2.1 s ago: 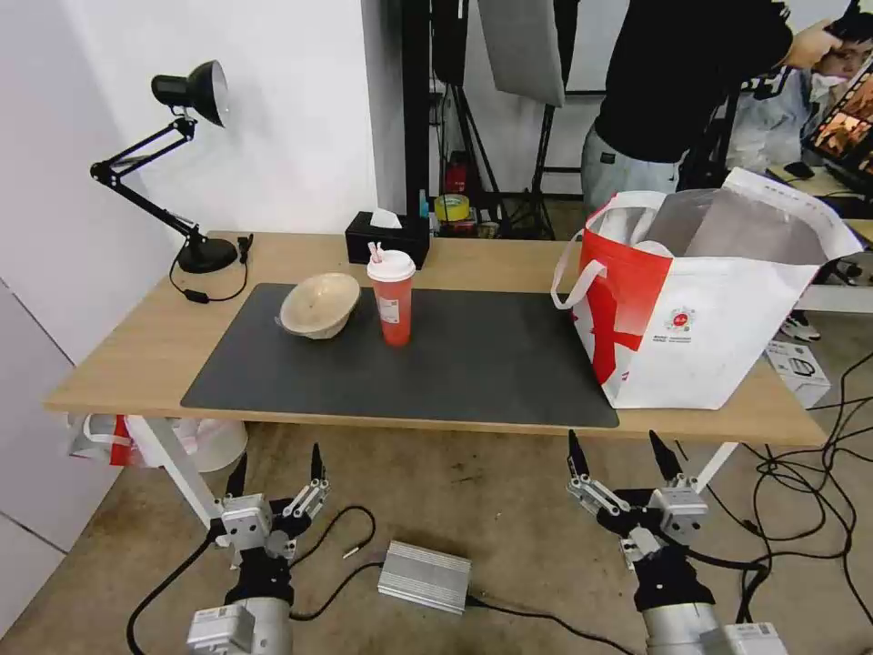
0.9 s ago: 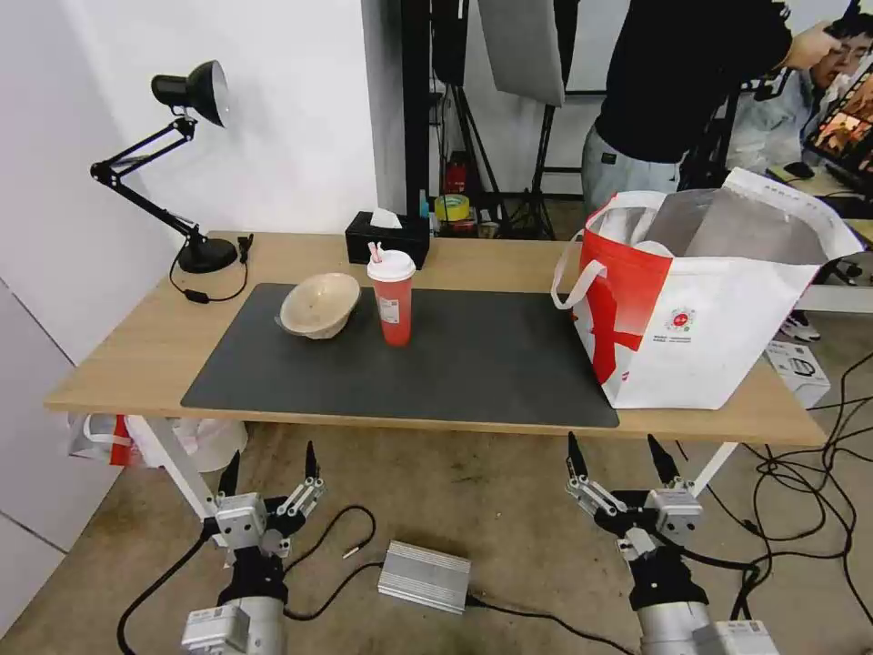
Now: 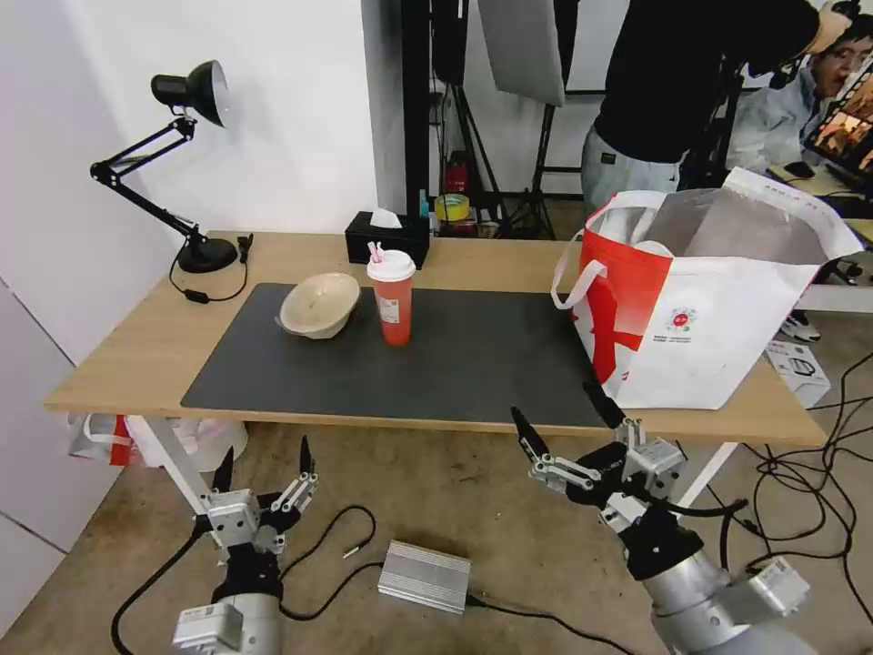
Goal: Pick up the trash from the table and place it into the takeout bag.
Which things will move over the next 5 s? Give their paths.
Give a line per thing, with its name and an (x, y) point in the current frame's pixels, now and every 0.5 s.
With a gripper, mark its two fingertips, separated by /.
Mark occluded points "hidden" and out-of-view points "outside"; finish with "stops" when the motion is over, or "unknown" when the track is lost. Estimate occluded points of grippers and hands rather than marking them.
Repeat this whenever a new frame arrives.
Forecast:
robot's right gripper: (585, 386)/(517, 411) (554, 375)/(492, 409) (548, 349)/(490, 381) (528, 328)/(471, 357) (511, 318)/(456, 345) (498, 316)/(443, 344) (484, 314)/(430, 342) (473, 311)/(419, 339) (466, 302)/(412, 329) (463, 288)/(408, 313) (453, 281)/(398, 304)

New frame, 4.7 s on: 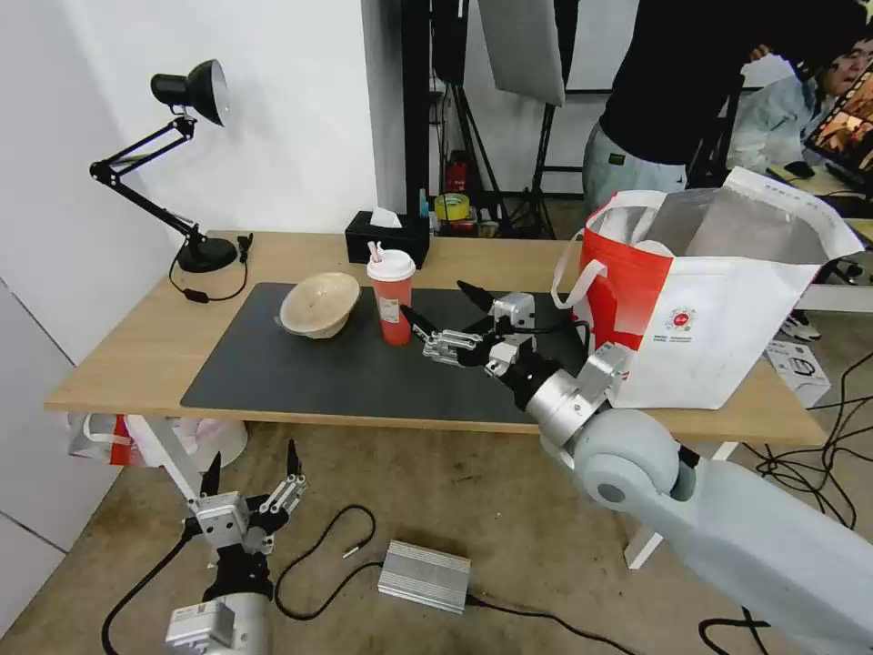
robot's right gripper: (458, 284)/(403, 308) (450, 278)/(396, 302) (442, 280)/(388, 303) (437, 286)/(383, 311) (439, 288)/(385, 309) (444, 285)/(389, 303) (447, 291)/(392, 307) (448, 291)/(393, 305) (443, 291)/(388, 305) (430, 288)/(375, 302) (426, 287)/(372, 300)

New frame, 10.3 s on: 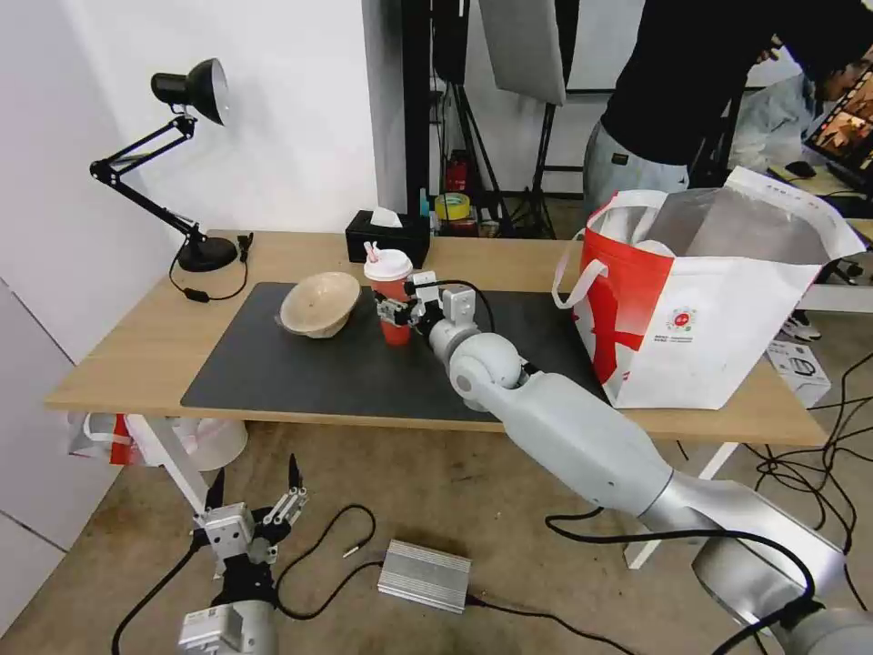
red drink cup with white lid and straw: (390, 293) (388, 293) (390, 285) (396, 272) (423, 248) (463, 218) (503, 188) (547, 169) (596, 158) (639, 152) (659, 139)
robot's left gripper: (221, 476)/(294, 458) (221, 476)/(294, 458) (225, 475)/(297, 457) (224, 473)/(297, 456) (229, 474)/(301, 457) (229, 471)/(302, 455) (235, 468)/(307, 452) (240, 468)/(311, 453) (246, 470)/(316, 455) (255, 472)/(324, 458) (258, 474)/(326, 460)
robot's right gripper: (410, 286)/(375, 294) (393, 289)/(382, 291) (394, 283)/(392, 283) (396, 271)/(394, 272) (414, 244)/(412, 245) (459, 200)/(457, 200) (508, 176)/(507, 176) (550, 165)/(548, 165) (597, 154)/(595, 154) (639, 149)/(637, 149) (664, 138)/(662, 138)

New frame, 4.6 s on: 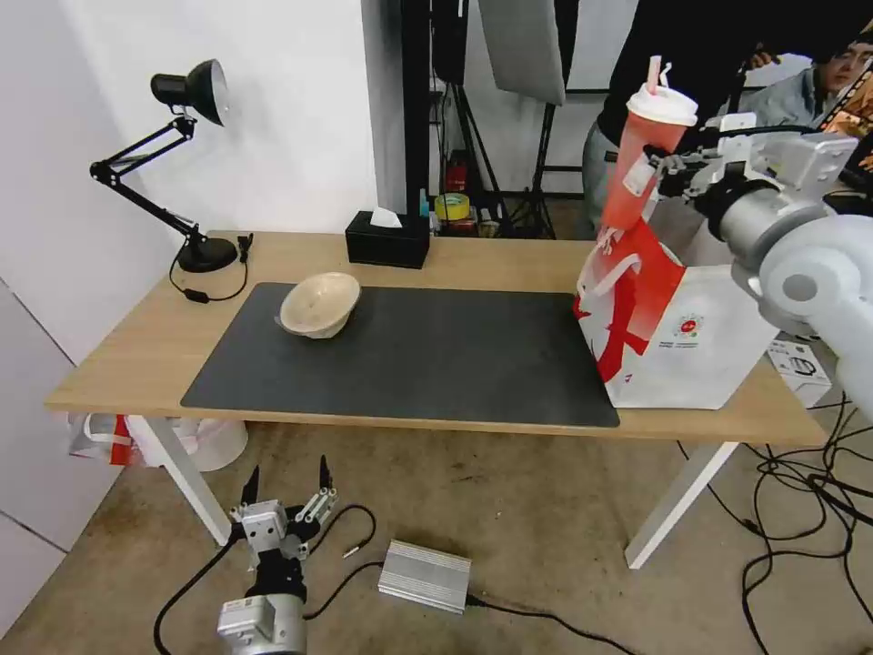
red drink cup with white lid and straw: (648, 152) (662, 136) (673, 125) (670, 138) (667, 164) (655, 189) (651, 203) (626, 229) hidden hidden hidden
robot's left gripper: (256, 474)/(325, 460) (258, 474)/(326, 461) (259, 477)/(327, 463) (260, 477)/(327, 464) (256, 475)/(324, 461) (248, 465)/(317, 450) (247, 453)/(317, 439) (244, 449)/(315, 435) (229, 451)/(300, 434) stops
robot's right gripper: (652, 147)/(650, 147) (666, 133)/(665, 134) (675, 115)/(674, 115) (674, 134)/(673, 134) (666, 166)/(665, 166) (657, 188)/(655, 188) (660, 196)/(658, 196) (676, 188)/(643, 191) (698, 177)/(632, 184) (698, 176)/(632, 182) (688, 160)/(620, 165)

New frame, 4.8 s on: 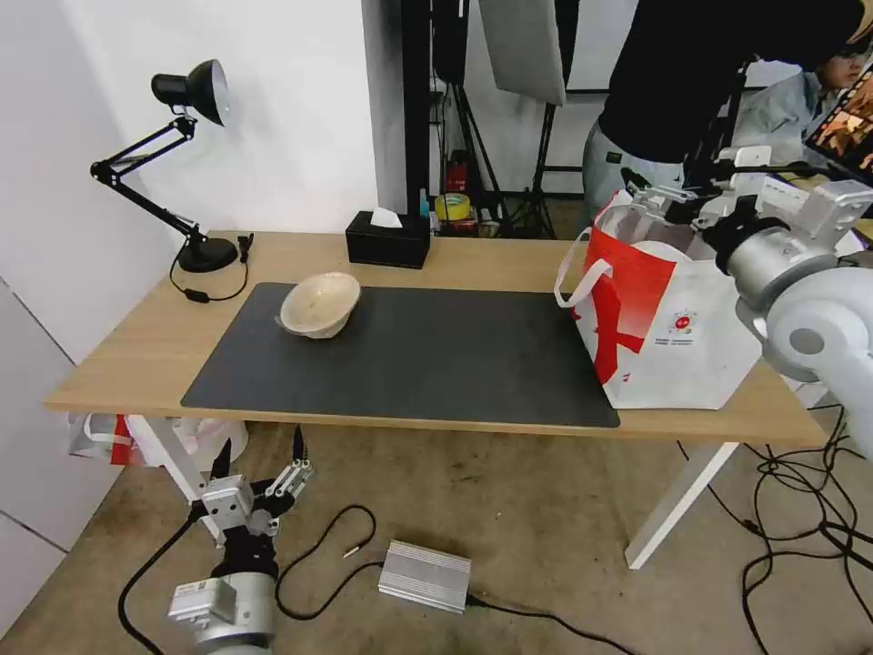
robot's right gripper: (691, 163)/(623, 169) (691, 165)/(623, 168) (682, 184)/(612, 185) (654, 231)/(584, 231) (632, 292)/(562, 299) (624, 328)/(554, 335) (617, 363)/(547, 371) (612, 390)/(542, 397) (623, 414)/(552, 417) (636, 418)/(564, 417) (638, 428)/(565, 426)

